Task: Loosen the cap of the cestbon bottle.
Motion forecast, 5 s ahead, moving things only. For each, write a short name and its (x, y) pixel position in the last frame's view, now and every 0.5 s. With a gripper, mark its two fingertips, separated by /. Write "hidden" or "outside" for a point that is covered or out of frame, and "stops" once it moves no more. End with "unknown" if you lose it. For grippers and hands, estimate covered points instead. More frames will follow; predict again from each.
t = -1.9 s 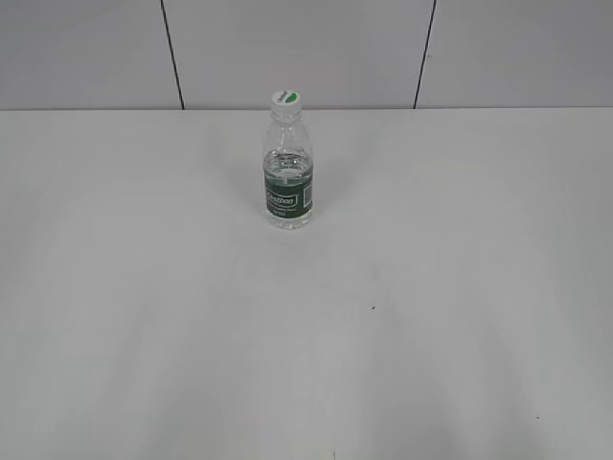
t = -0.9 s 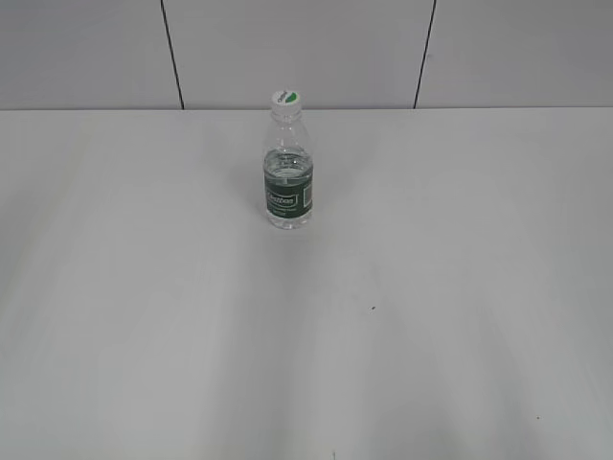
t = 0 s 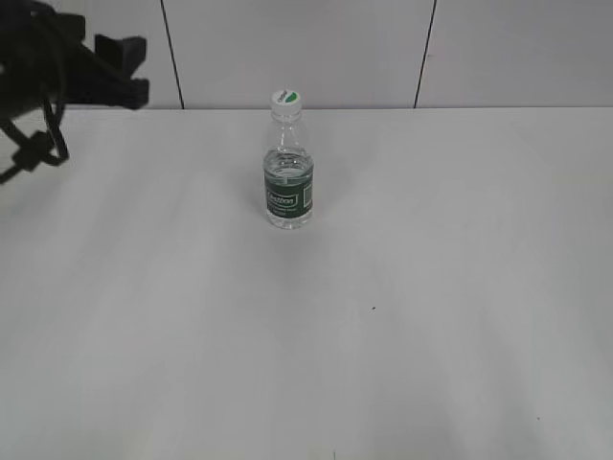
robot's left gripper: (94, 24)/(136, 41) (177, 107)/(210, 126) (210, 160)/(235, 179) (209, 154)/(235, 172) (214, 157)/(244, 181) (213, 194)/(242, 214) (251, 173)/(278, 193) (268, 167)/(296, 186) (284, 167)/(311, 182) (300, 164)/(327, 180) (303, 165)/(324, 177)

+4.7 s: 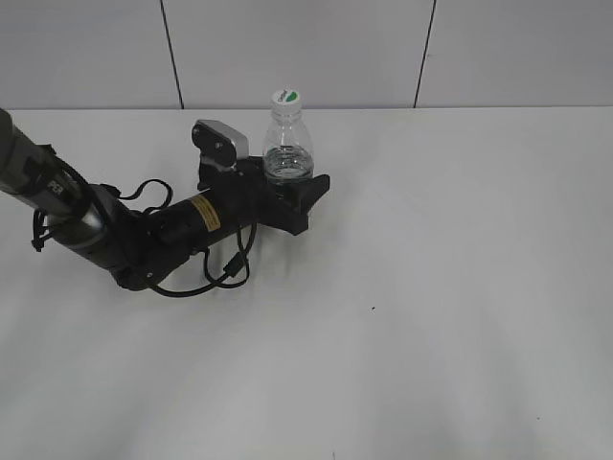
clear water bottle with green label: (288, 167) (287, 162) (304, 177) (313, 193) (312, 208) (313, 212) stops
white and green bottle cap: (286, 101) (282, 96) (306, 107) (318, 118) (317, 135) (316, 139) stops
robot's left gripper: (301, 164)/(326, 179) (303, 165)/(324, 177) (325, 172)/(339, 194) (338, 193)/(347, 217) (334, 213)/(345, 233) (337, 220)/(347, 242) stops
robot's right gripper: outside outside outside outside outside outside outside outside outside (598, 18)/outside (437, 13)/(492, 11)

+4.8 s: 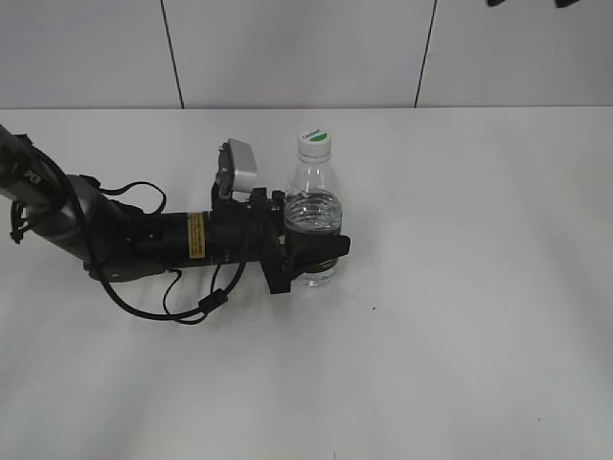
white and green bottle cap: (315, 143) (315, 143) (315, 143) (315, 143) (315, 143) (316, 143) (313, 145) (312, 145) (314, 134) (316, 126) hidden
robot's right gripper: outside (346, 59)/(397, 54) (297, 114)/(347, 106) (284, 140)/(333, 129) (289, 151)/(337, 139) (299, 149)/(333, 140) (304, 149)/(326, 140) (302, 154)/(311, 136) (316, 152)/(309, 129) (324, 139)/(310, 116) (299, 72)/(306, 51)

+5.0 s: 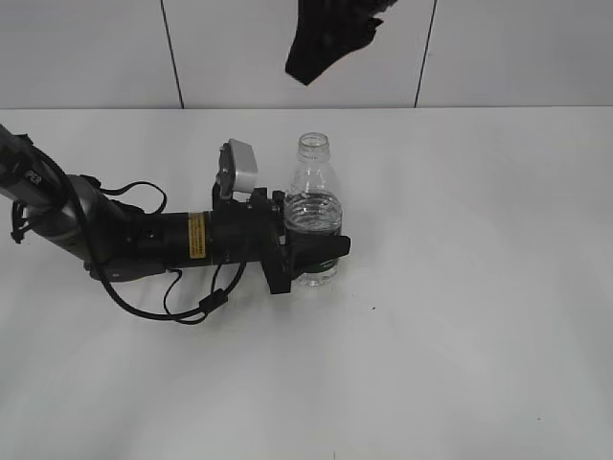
white and green bottle cap: hidden (414, 20) (491, 9) (540, 98) (510, 199) (498, 234) (498, 238) (493, 246) stops
robot's left gripper: (338, 221)/(347, 242) (338, 221)/(347, 242) (339, 221)/(347, 244) (339, 221)/(347, 246) (339, 221)/(347, 246) (339, 221)/(347, 246) (339, 221)/(347, 246) (339, 221)/(347, 246) (339, 221)/(347, 246) (335, 219)/(348, 248) (340, 175)/(354, 203)
robot's right gripper: (299, 72)/(306, 51) (360, 34)/(385, 22) (479, 12)/(506, 5) (527, 100)/(552, 94) (493, 207)/(515, 201) (483, 239)/(504, 234) (483, 241)/(506, 236) (480, 243)/(512, 236) (479, 227)/(527, 216) (485, 220)/(530, 210) (485, 220)/(530, 210)

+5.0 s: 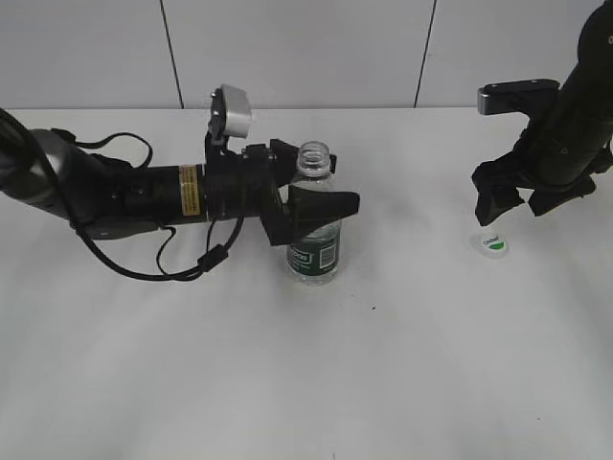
robot's left gripper: (341, 170)/(355, 198) (345, 88)/(361, 107) outside outside outside/(15, 90) outside outside outside outside stops
robot's right gripper: (485, 220)/(530, 210) (485, 220)/(530, 210) (495, 191)/(543, 181) (513, 175)/(563, 163) (533, 176)/(587, 165) (548, 175)/(604, 162) (600, 141)/outside outside outside outside outside

